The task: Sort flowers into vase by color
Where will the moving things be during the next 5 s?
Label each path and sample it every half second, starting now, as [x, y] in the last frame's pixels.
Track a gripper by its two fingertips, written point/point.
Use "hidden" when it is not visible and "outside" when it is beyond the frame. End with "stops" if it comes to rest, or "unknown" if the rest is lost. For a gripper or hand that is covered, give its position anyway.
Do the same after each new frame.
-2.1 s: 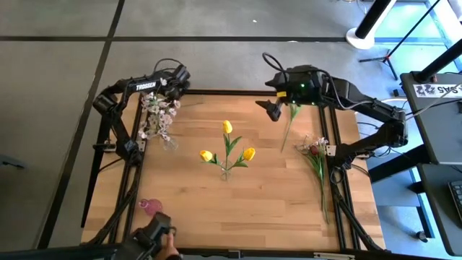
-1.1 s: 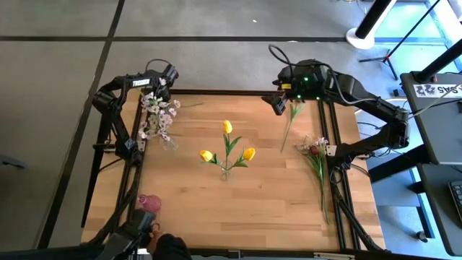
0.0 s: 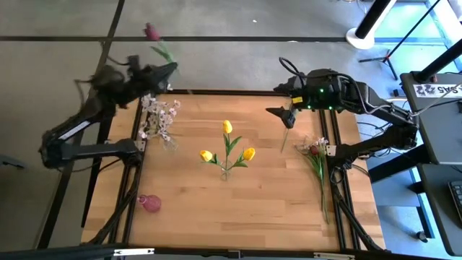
dark red tulip: [165, 54] [125, 119] [124, 155] [118, 170] [110, 174] [114, 176] [118, 178] [122, 180] [125, 182] [128, 186] [122, 188]
pink glass vase: [150, 203] [150, 203] [150, 203] [150, 203] [150, 203] [150, 203] [147, 204] [143, 205] [139, 206] [138, 214] [138, 215]
robot's left gripper: [177, 64]/[177, 64] [132, 131]/[131, 132] [134, 164]/[133, 164] [130, 182]/[130, 182] [126, 183]/[125, 183] [128, 184]/[127, 184] [137, 186]/[132, 188] [134, 193]/[126, 195] [130, 188]/[124, 190] [126, 192]/[122, 192] [114, 195]/[112, 195]
robot's right gripper: [266, 109]/[273, 90] [252, 96]/[263, 84] [253, 107]/[267, 99] [250, 110]/[265, 103] [251, 108]/[267, 102] [252, 107]/[267, 101] [251, 109]/[267, 102] [251, 113]/[266, 105] [251, 115]/[266, 105] [250, 118]/[265, 106] [251, 115]/[266, 100]

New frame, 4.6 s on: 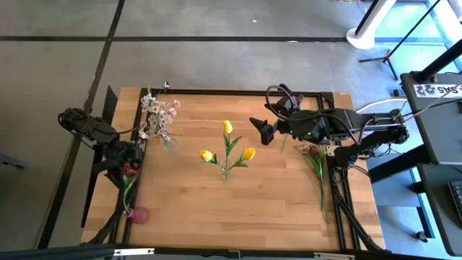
dark red tulip: [292, 118] [292, 118] [292, 118] [292, 118] [292, 118] [292, 118] [277, 103] [247, 81] [236, 99] [227, 113] [207, 115]
robot's left gripper: [127, 191]/[123, 192] [115, 195]/[113, 194] [91, 186]/[92, 184] [131, 127]/[125, 126] [149, 112]/[145, 116] [142, 87]/[139, 91] [134, 79]/[132, 86] [163, 99]/[163, 111] [208, 107]/[209, 120] [232, 109]/[236, 121] [229, 113]/[229, 114]
robot's right gripper: [250, 118]/[265, 106] [251, 113]/[267, 97] [250, 112]/[264, 94] [269, 104]/[287, 98] [292, 101]/[304, 103] [292, 105]/[298, 107] [285, 87]/[285, 87] [238, 68]/[238, 68] [222, 95]/[222, 95] [221, 107]/[221, 107] [220, 106]/[221, 97]

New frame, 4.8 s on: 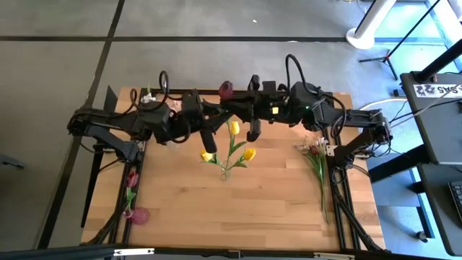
dark red tulip: [227, 110] [183, 120] [124, 155] [99, 196] [108, 211] [116, 207] [120, 205] stops
robot's left gripper: [231, 106]/[233, 112] [205, 122]/[205, 123] [117, 167]/[117, 167] [103, 213]/[103, 213] [105, 221]/[105, 221] [113, 212]/[112, 212] [119, 207]/[109, 211] [120, 199]/[107, 205] [131, 180]/[118, 190] [120, 214]/[109, 221] [112, 221]/[112, 222]
robot's right gripper: [220, 102]/[221, 100] [232, 114]/[231, 93] [233, 121]/[241, 102] [235, 125]/[247, 112] [237, 121]/[250, 110] [237, 122]/[249, 111] [235, 126]/[248, 115] [234, 127]/[247, 116] [239, 128]/[254, 118] [239, 130]/[253, 120] [236, 134]/[250, 123]

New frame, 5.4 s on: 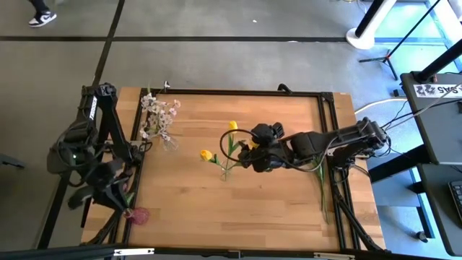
dark red tulip: [320, 178] [320, 178] [320, 178] [320, 178] [320, 178] [320, 178] [310, 177] [290, 171] [278, 161] [261, 166] [242, 168]
white blossom sprig: [315, 163] [315, 163] [315, 163] [315, 163] [315, 163] [315, 165] [308, 165] [280, 161] [248, 153] stops
robot's left gripper: [126, 209]/[123, 211] [143, 189]/[139, 192] [148, 168]/[145, 171] [157, 161]/[156, 164] [172, 147]/[172, 149] [156, 135]/[155, 139] [154, 139]/[152, 143] [156, 141]/[155, 145] [163, 151]/[162, 157] [188, 188]/[184, 202] [207, 189]/[202, 203]
robot's right gripper: [239, 142]/[253, 131] [245, 140]/[259, 130] [279, 130]/[294, 124] [303, 149]/[316, 146] [313, 155]/[317, 154] [318, 160]/[322, 160] [310, 164]/[315, 165] [281, 149]/[282, 149] [274, 147]/[275, 147] [248, 162]/[248, 162] [209, 171]/[209, 171]

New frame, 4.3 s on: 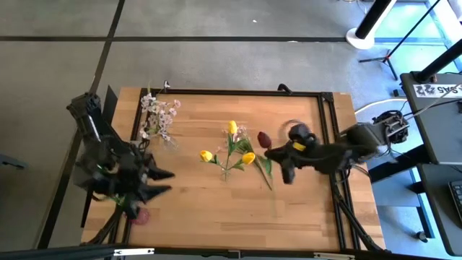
dark red tulip: [269, 165] [249, 167] [230, 170] [214, 169] [207, 160] [171, 169] [111, 196] [93, 213] [98, 212] [102, 215] [110, 219]
robot's left gripper: [174, 175]/[171, 186] [202, 199]/[194, 212] [212, 175]/[211, 189] [209, 164]/[210, 178] [218, 153]/[219, 164] [197, 166]/[197, 167] [96, 216]/[95, 216] [89, 224]/[89, 224] [92, 222]/[92, 222] [97, 226]/[97, 226] [109, 228]/[105, 229]
robot's right gripper: [264, 156]/[264, 155] [214, 170]/[214, 170] [208, 166]/[208, 165] [211, 161]/[211, 161] [205, 155]/[206, 154] [207, 162]/[211, 144] [215, 150]/[225, 135] [217, 146]/[229, 134] [216, 148]/[227, 137] stops

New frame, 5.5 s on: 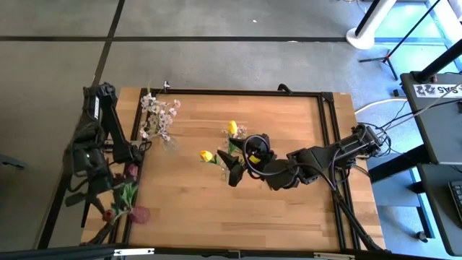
dark red tulip: [125, 195] [120, 201] [124, 200] [122, 200] [119, 200] stops
dark red tulip: [118, 214] [103, 217] [121, 218] [123, 217] [125, 215] stops
white blossom sprig: [247, 152] [247, 152] [247, 152] [247, 152] [247, 152] [247, 152] [247, 152] [247, 152] [247, 152] [235, 117] [224, 81]
robot's left gripper: [118, 216]/[108, 220] [96, 221]/[84, 224] [120, 220]/[110, 225] [107, 226]/[105, 227] [112, 214]/[102, 219] [108, 208]/[106, 210] [126, 178]/[126, 178] [162, 133]/[162, 134] [167, 121]/[167, 122] [156, 105]/[157, 108] [155, 104]/[156, 110]
robot's right gripper: [218, 150]/[230, 140] [221, 152]/[233, 141] [224, 154]/[236, 144] [227, 151]/[239, 142] [234, 140]/[246, 132] [242, 135]/[255, 129] [267, 109]/[282, 109] [261, 105]/[273, 103] [245, 147]/[256, 143] [244, 141]/[245, 140] [230, 83]/[231, 83]

